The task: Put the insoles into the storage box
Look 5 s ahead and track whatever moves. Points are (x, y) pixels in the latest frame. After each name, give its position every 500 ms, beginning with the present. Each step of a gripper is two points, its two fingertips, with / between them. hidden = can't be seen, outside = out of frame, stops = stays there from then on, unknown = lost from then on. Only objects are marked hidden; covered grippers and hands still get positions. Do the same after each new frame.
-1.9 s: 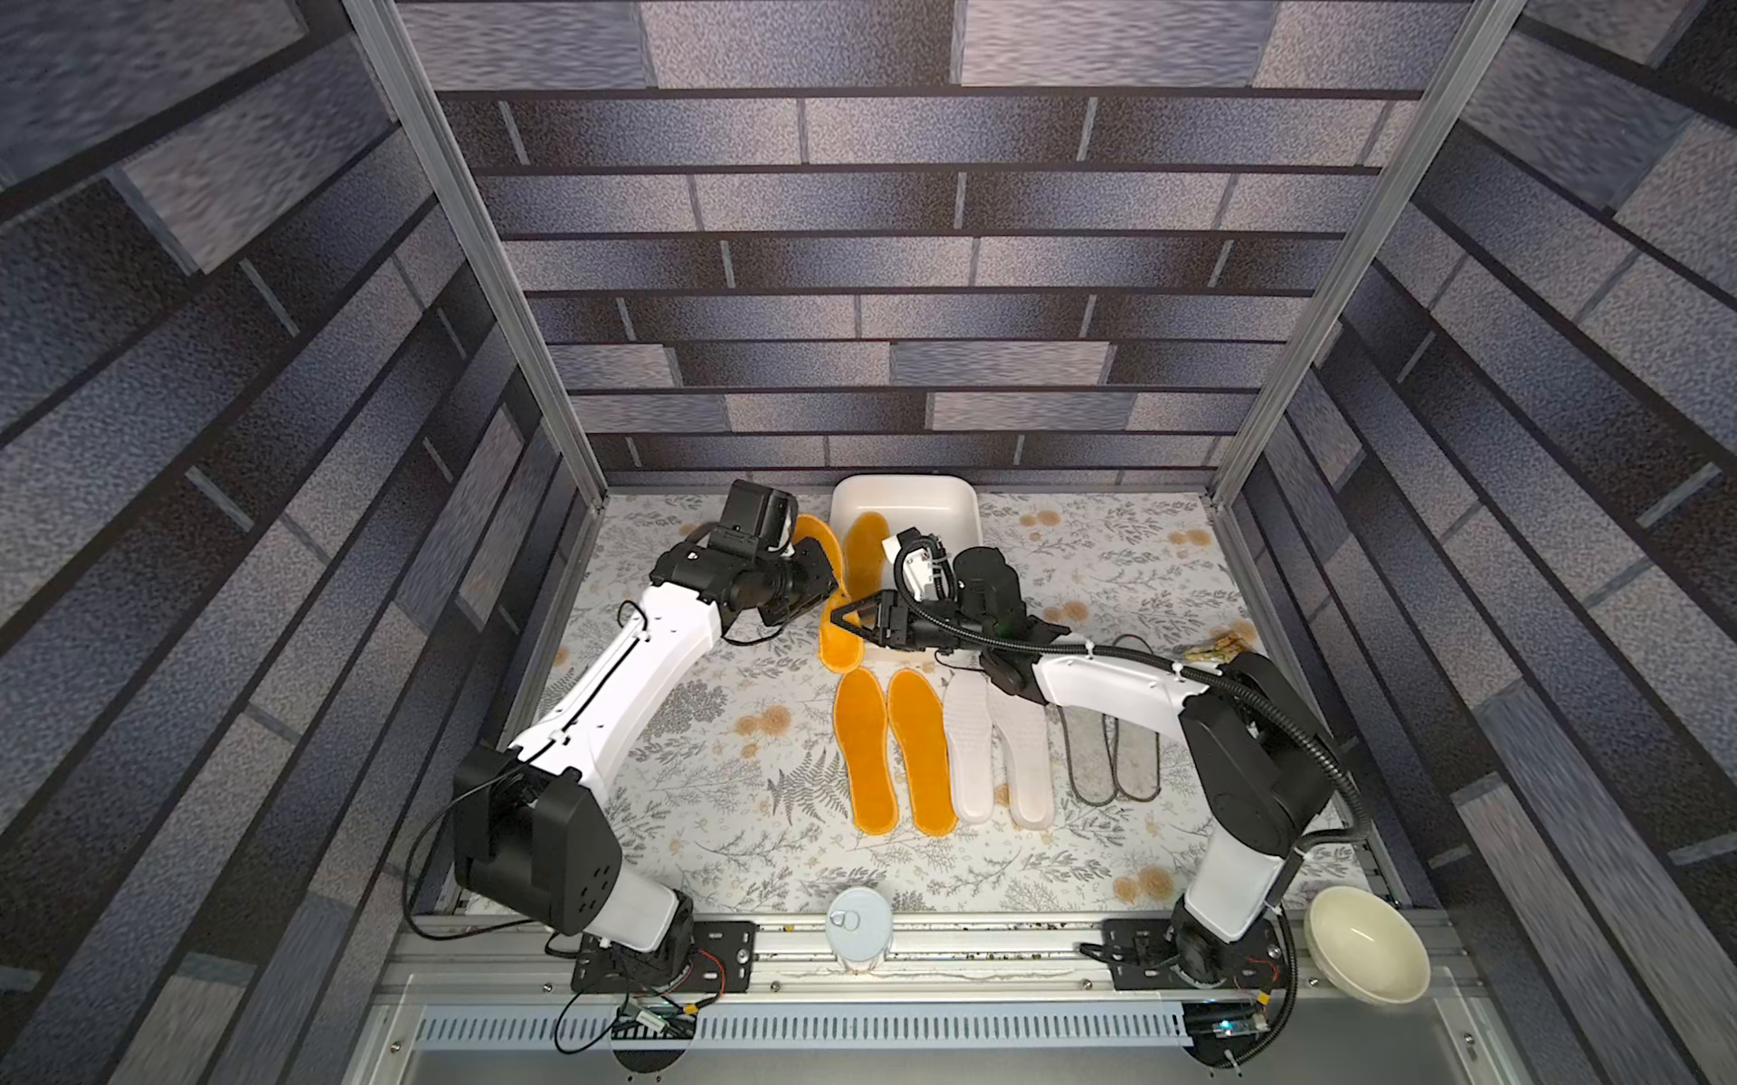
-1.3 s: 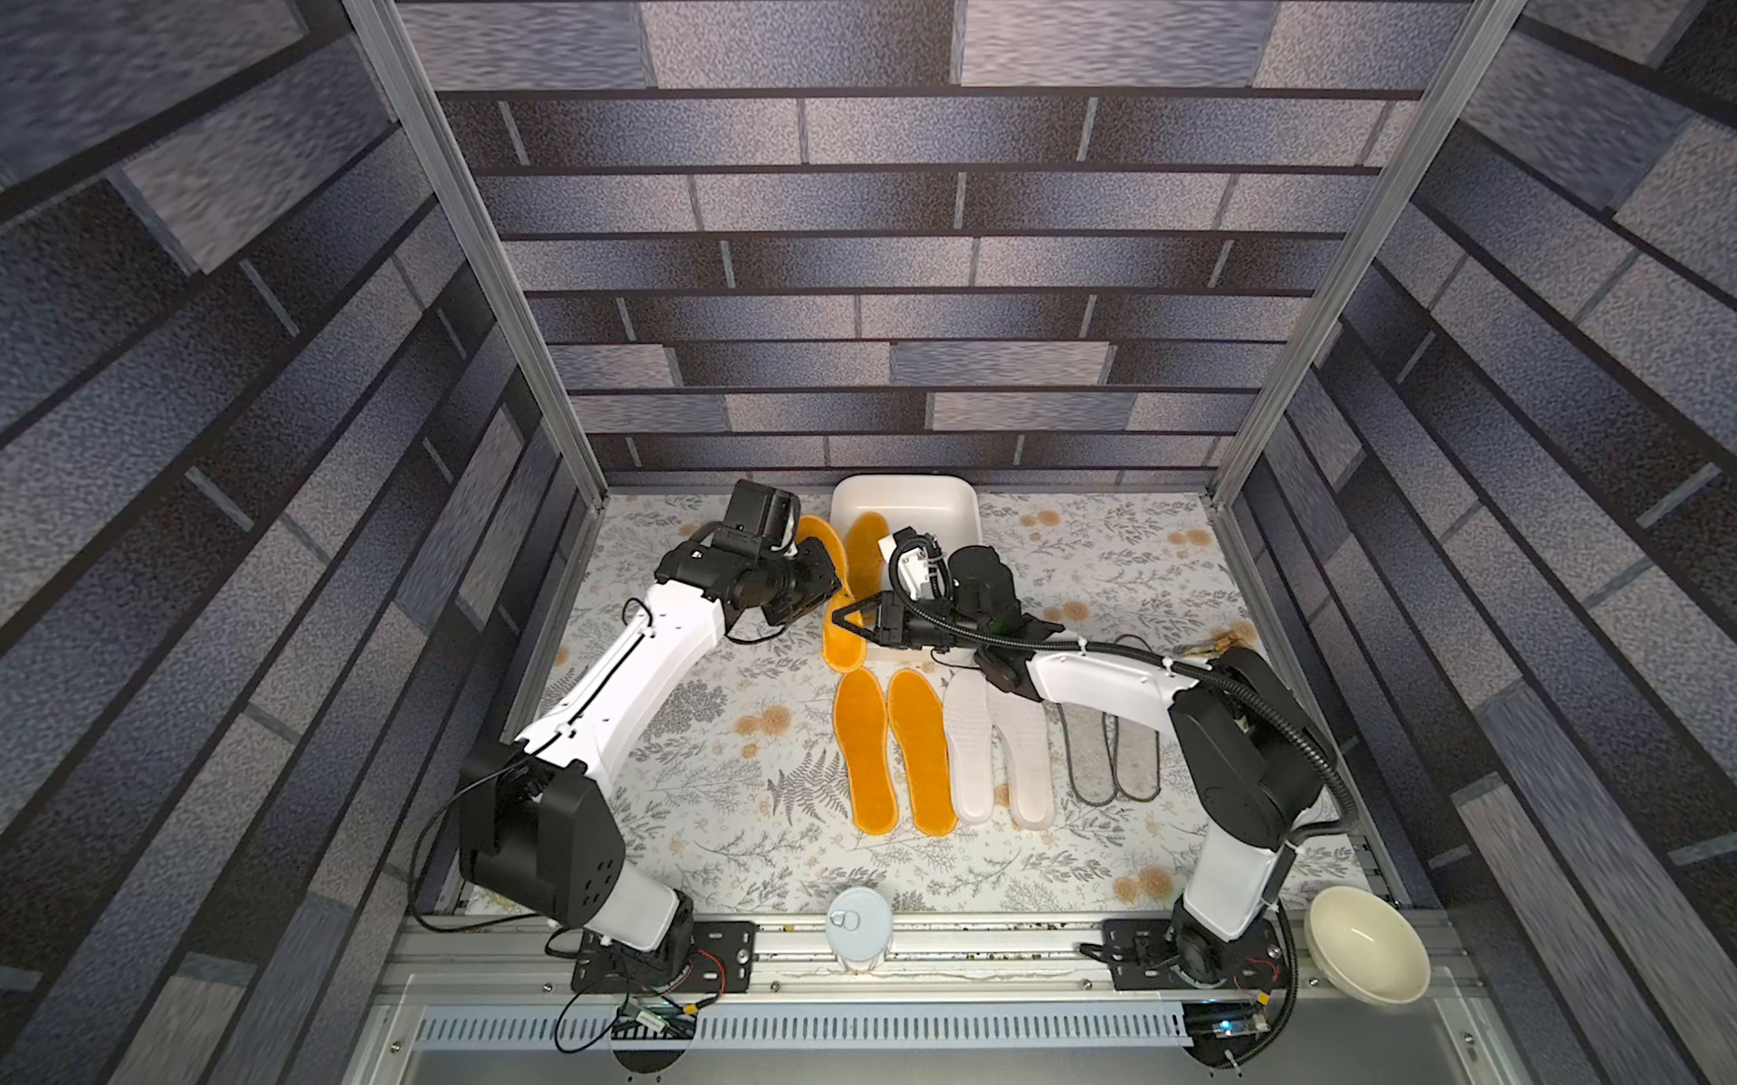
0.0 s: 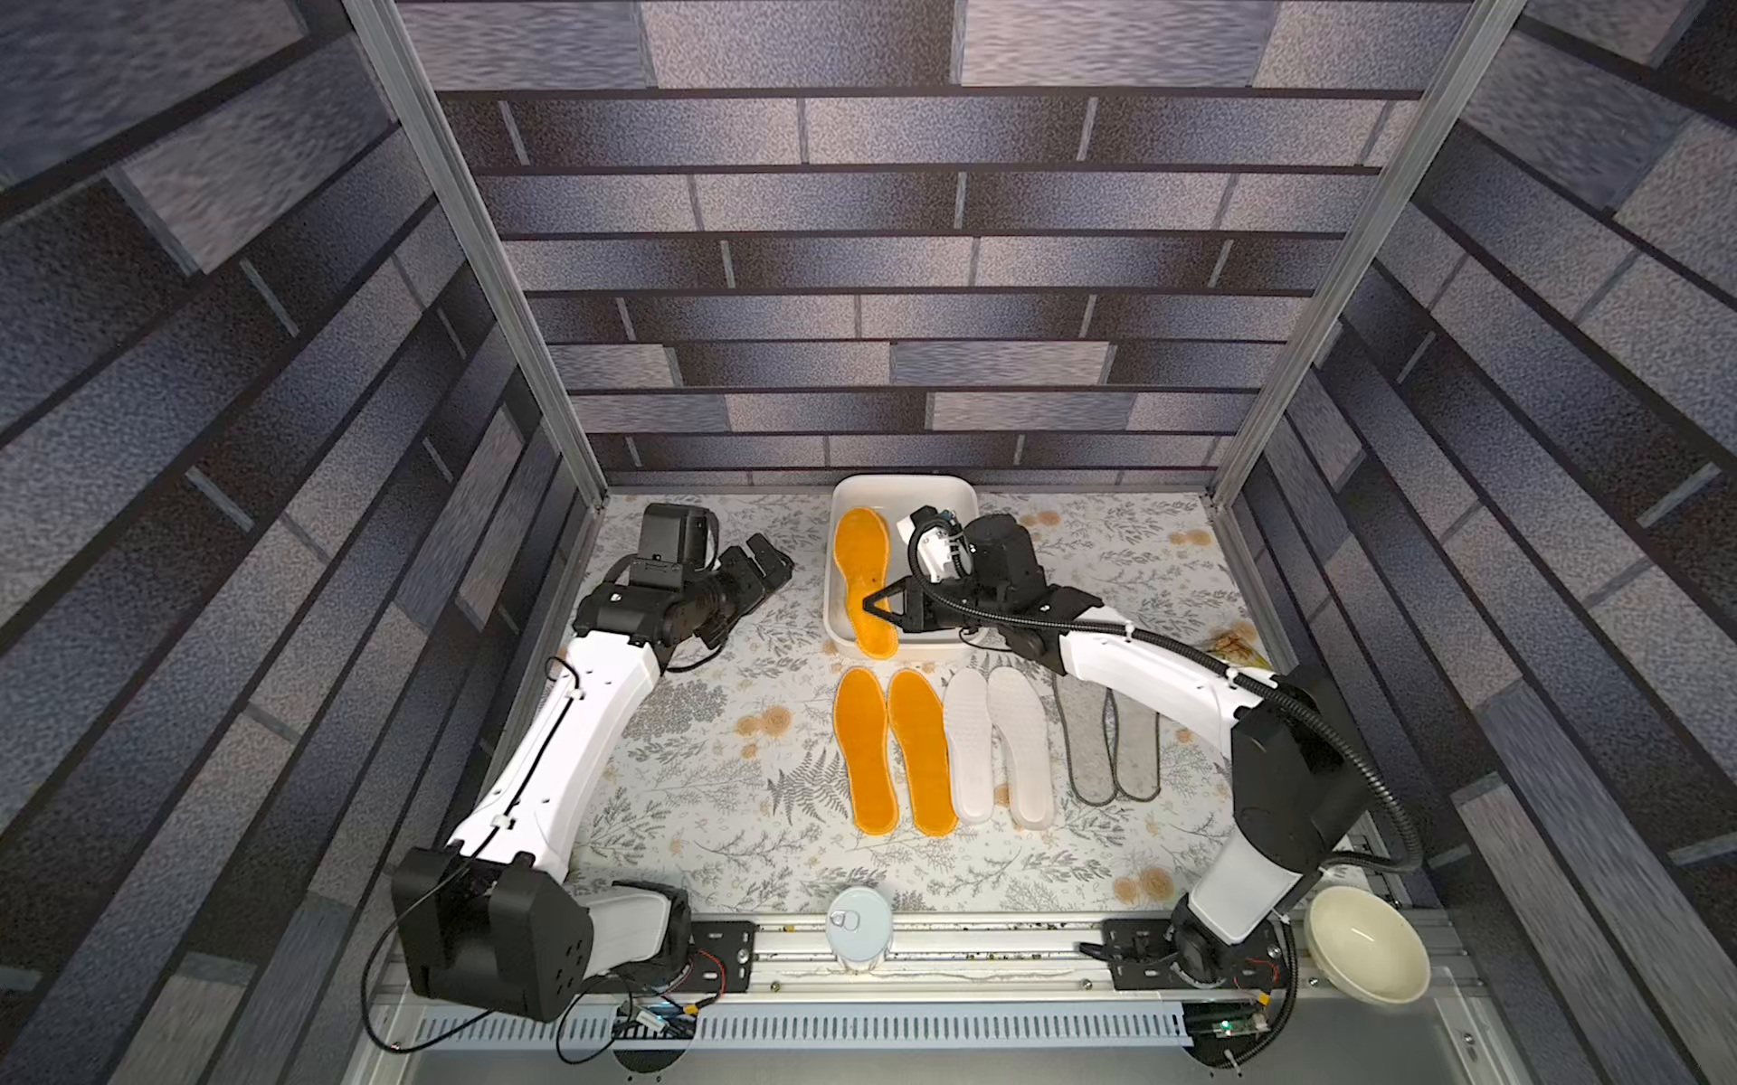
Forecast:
orange insole: (866, 578) (884, 573) (901, 570) (916, 571) (928, 573) stops
robot's left gripper: (742, 609)/(792, 563) (743, 618)/(792, 572) (739, 620)/(786, 573) (743, 622)/(789, 576) (742, 626)/(787, 578) (741, 628)/(786, 581) (739, 627)/(783, 579) (740, 627)/(784, 580) (741, 629)/(785, 581) (763, 679)/(816, 637) (780, 723)/(839, 683)
robot's right gripper: (866, 603)/(867, 603) (887, 539)/(888, 539) (904, 573)/(906, 574) (918, 578)/(920, 578) (924, 584)/(933, 587) (929, 591)/(939, 595) (930, 590)/(946, 596) (922, 583)/(953, 595) (912, 557)/(946, 569) (925, 522)/(958, 530) (951, 599)/(981, 608)

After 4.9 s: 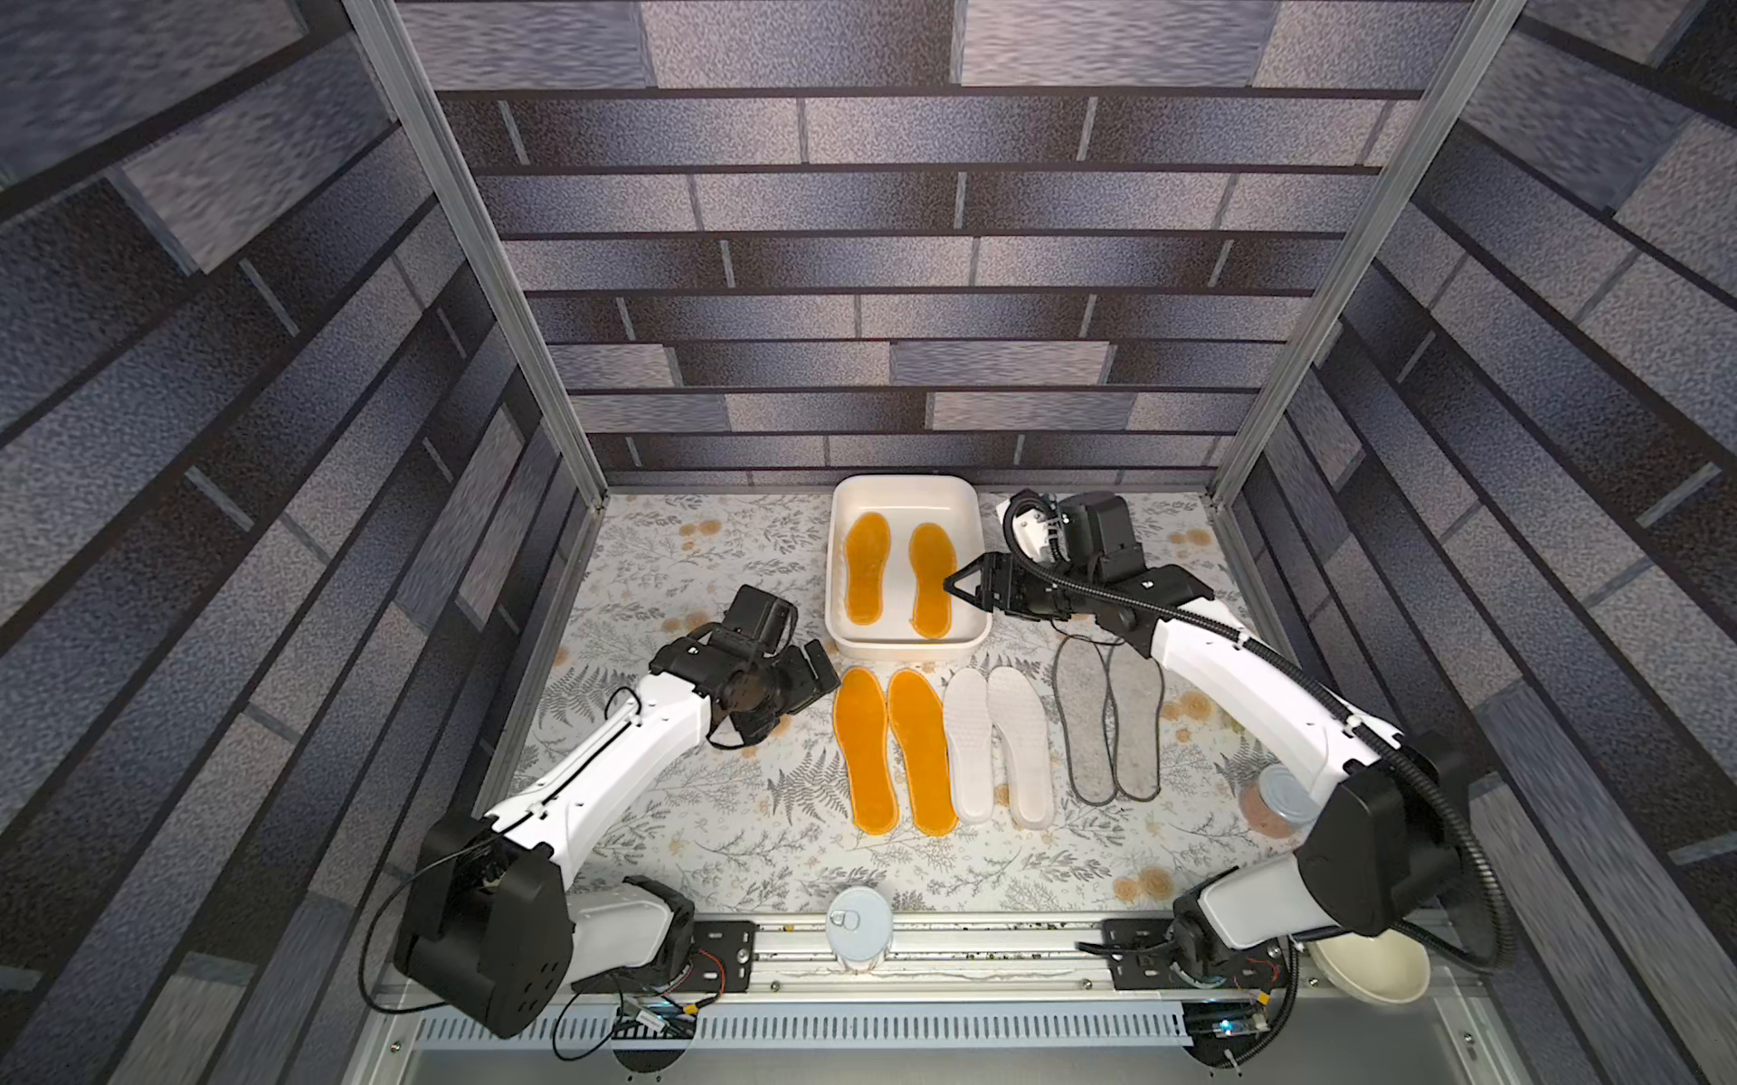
robot's left gripper: (778, 718)/(836, 679) (788, 723)/(845, 681) (790, 729)/(848, 689) (786, 768)/(843, 728) (810, 784)/(871, 749) (834, 782)/(891, 759) (835, 783)/(892, 765) (831, 762)/(883, 750) (830, 761)/(881, 750) (840, 751)/(889, 741) (843, 749)/(885, 742)
robot's right gripper: (947, 583)/(976, 590) (953, 646)/(990, 652) (939, 713)/(983, 710) stops

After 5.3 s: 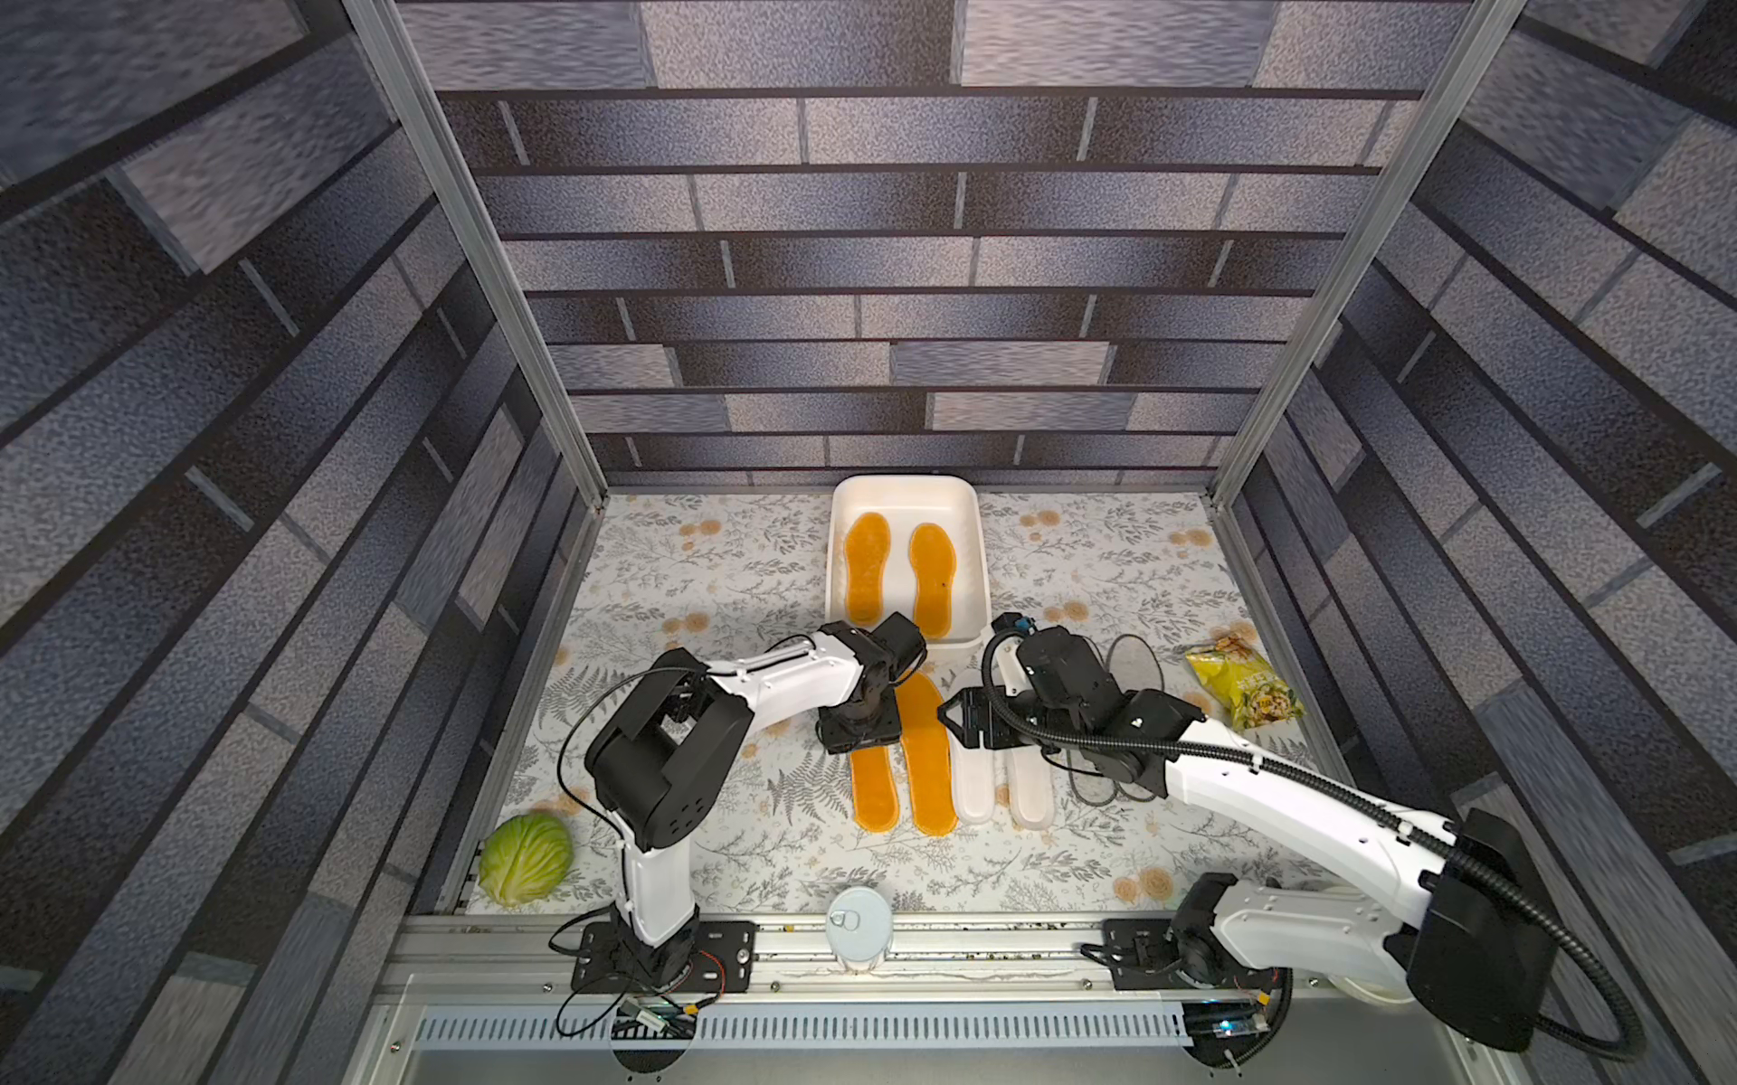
orange insole: (868, 749) (870, 745) (865, 727) (860, 704) (860, 692) (861, 693) (864, 696) (868, 704) (863, 600) (864, 553) (867, 558)
robot's left gripper: (846, 748)/(881, 742) (857, 745)/(876, 741) (847, 730)/(861, 727) (849, 684)/(862, 679) (848, 678)/(860, 674) (849, 678)/(861, 674) (842, 681)/(865, 673) (791, 668)/(858, 635) (720, 704)/(783, 660) (722, 713)/(783, 666) (727, 721)/(784, 673)
robot's right gripper: (937, 714)/(982, 710) (936, 717)/(980, 712) (923, 731)/(962, 720) (889, 724)/(921, 715) (867, 709)/(893, 707) (853, 718)/(873, 718) (862, 719)/(863, 719) (867, 725)/(868, 725) (869, 656)/(870, 656) (869, 572)/(870, 572) (869, 584)/(870, 583)

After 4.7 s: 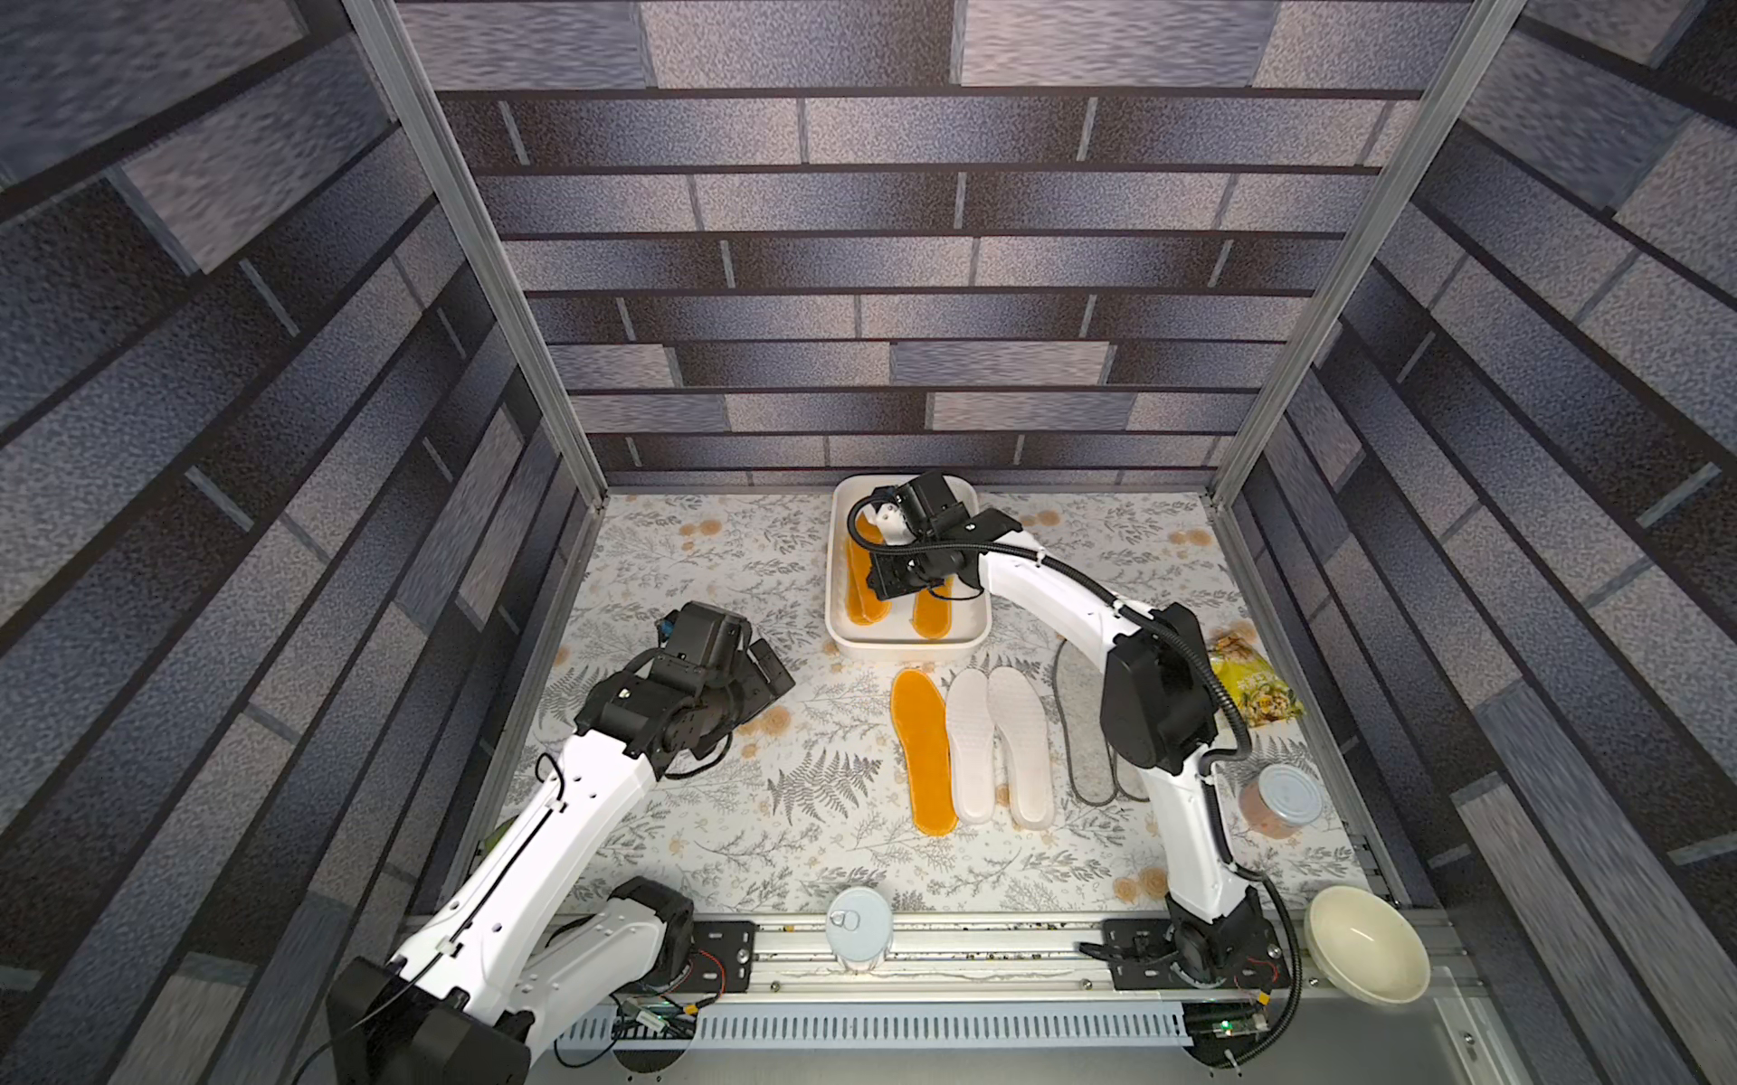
robot's left gripper: (724, 719)/(783, 672) (728, 720)/(785, 673) (735, 716)/(790, 668) (735, 714)/(789, 666) (737, 715)/(791, 666) (742, 713)/(795, 664) (742, 714)/(795, 665) (764, 720)/(820, 677) (805, 728)/(863, 693) (807, 721)/(866, 687) (795, 730)/(852, 693)
robot's right gripper: (868, 582)/(870, 581) (867, 587)/(868, 587) (863, 585)/(865, 585) (859, 591)/(863, 591) (856, 592)/(882, 595) (862, 566)/(893, 571) (867, 562)/(899, 569) (874, 565)/(906, 573) (904, 500)/(940, 508) (902, 526)/(941, 538) (880, 540)/(914, 557)

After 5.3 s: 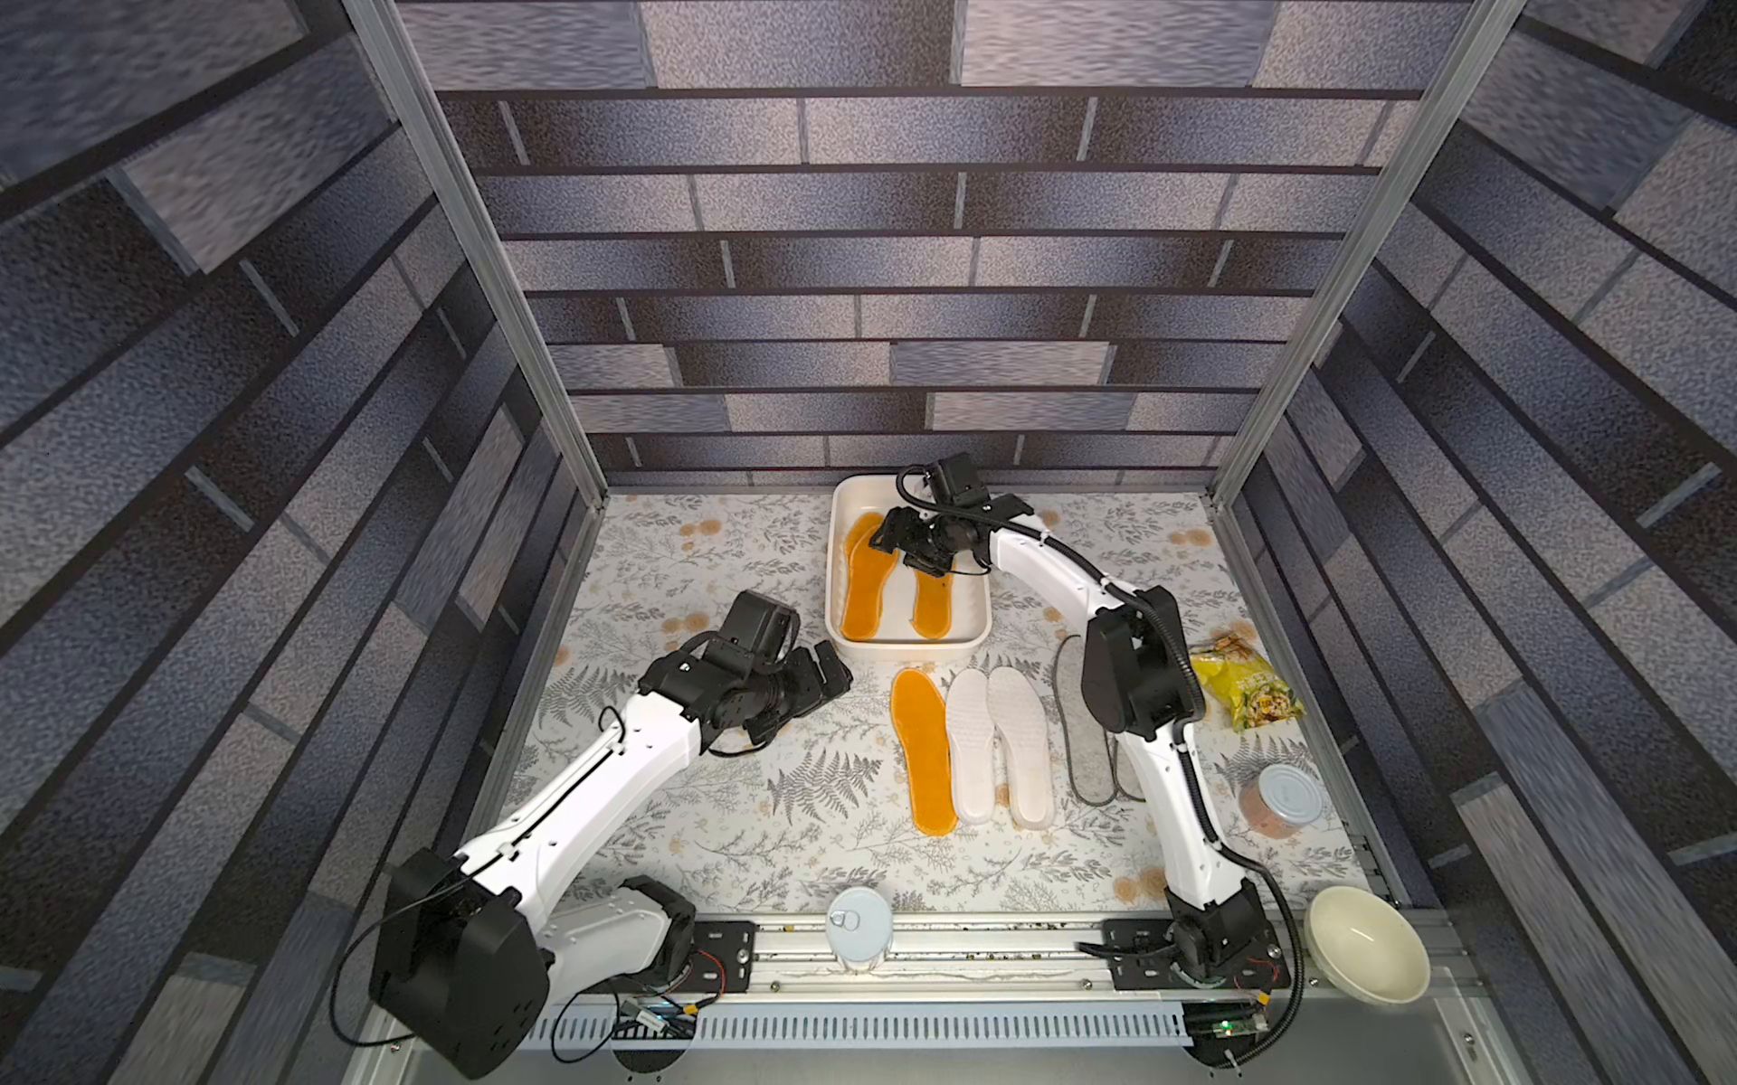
robot's left gripper: (790, 713)/(849, 677) (803, 602)/(869, 587) (886, 555)/(943, 546) (911, 573)/(968, 571) (900, 582)/(957, 583) (889, 589)/(944, 588) (886, 590)/(941, 591) (874, 576)/(930, 573) (882, 570)/(938, 568) (899, 533)/(965, 536) (838, 643)/(905, 633)
robot's right gripper: (874, 541)/(906, 558) (936, 489)/(963, 509) (1002, 495)/(1033, 514) (1012, 519)/(1046, 537) (1010, 524)/(1044, 542) (1010, 526)/(1043, 544) (1008, 527)/(1040, 545) (1007, 528)/(1039, 546) (1005, 529)/(1037, 547) (1003, 531)/(1034, 547) (1013, 606)/(1038, 614)

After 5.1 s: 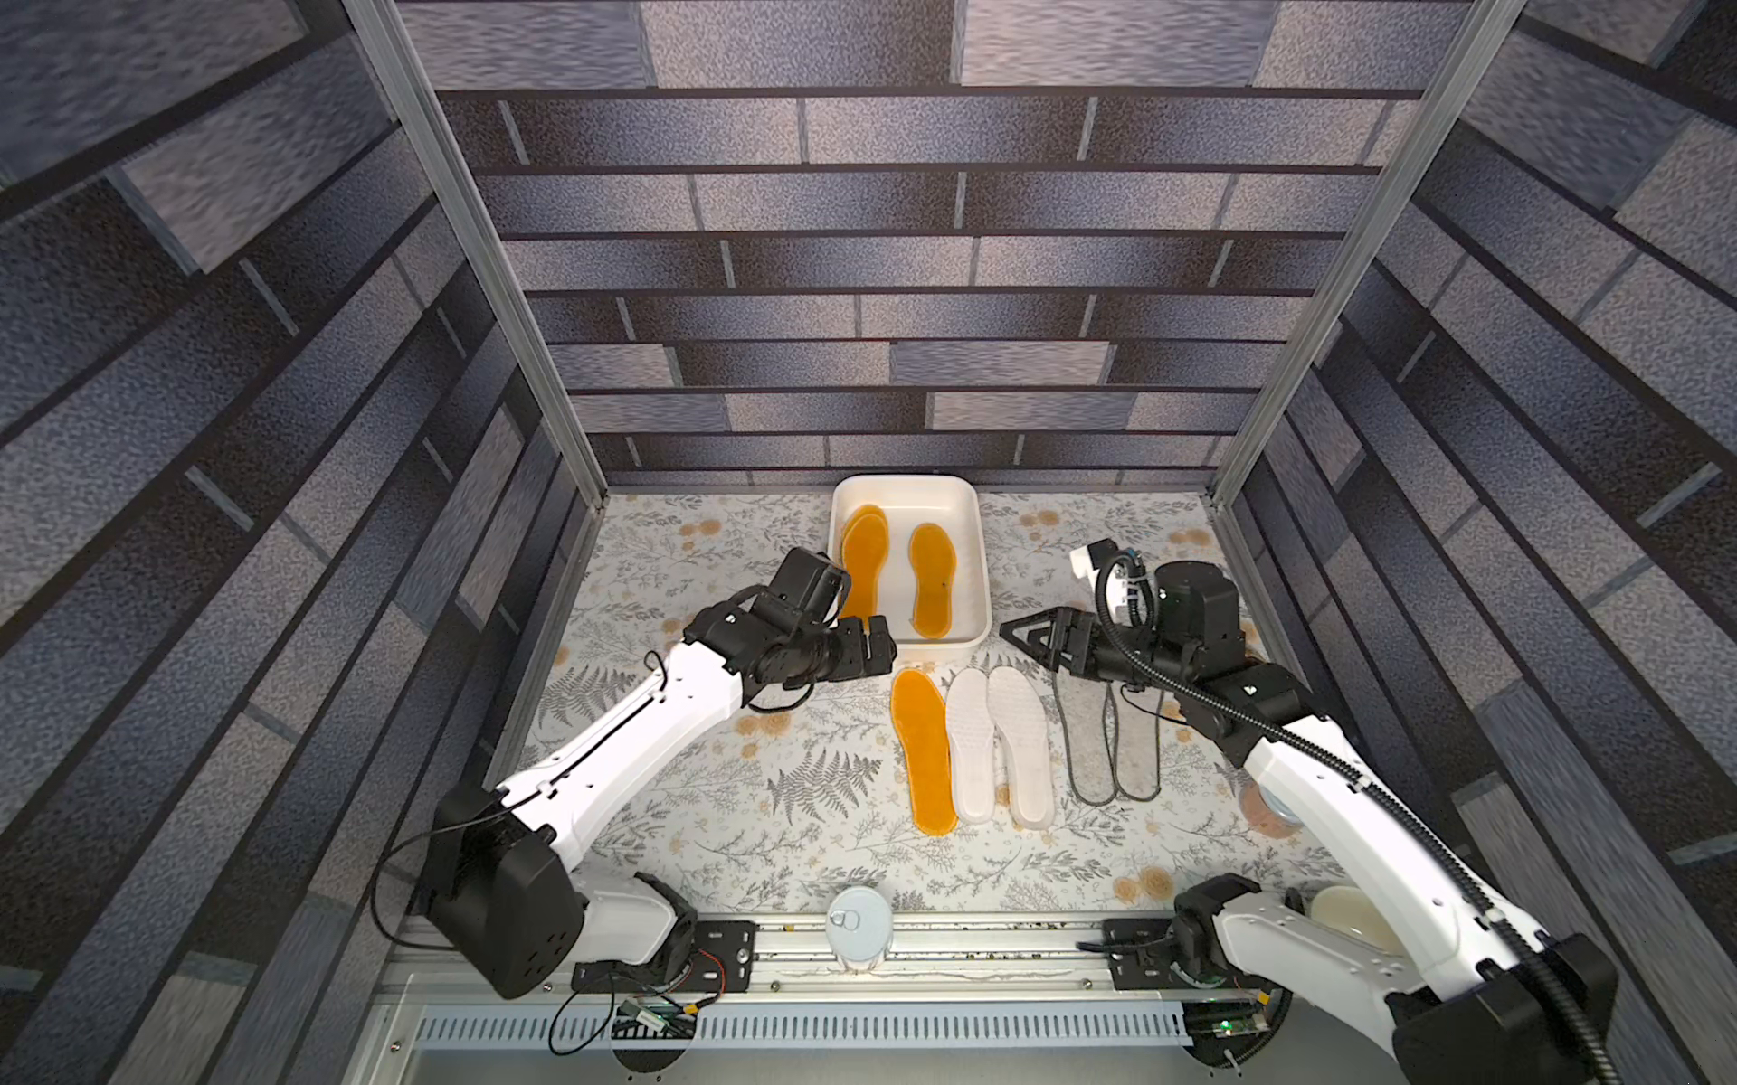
robot's left gripper: (828, 663)/(895, 651) (801, 723)/(861, 695) (811, 732)/(866, 701) (818, 734)/(873, 702) (827, 734)/(880, 701) (829, 734)/(881, 701) (826, 747)/(878, 712) (833, 758)/(884, 723) (857, 743)/(908, 719) (858, 746)/(912, 737) (858, 746)/(909, 752)
robot's right gripper: (1000, 630)/(1026, 637) (912, 742)/(946, 743) (900, 751)/(939, 755) (902, 755)/(942, 759) (910, 757)/(952, 762) (903, 753)/(946, 760) (869, 746)/(908, 752) (893, 722)/(930, 723) (909, 721)/(947, 722) (922, 719)/(960, 721) (928, 718)/(965, 721)

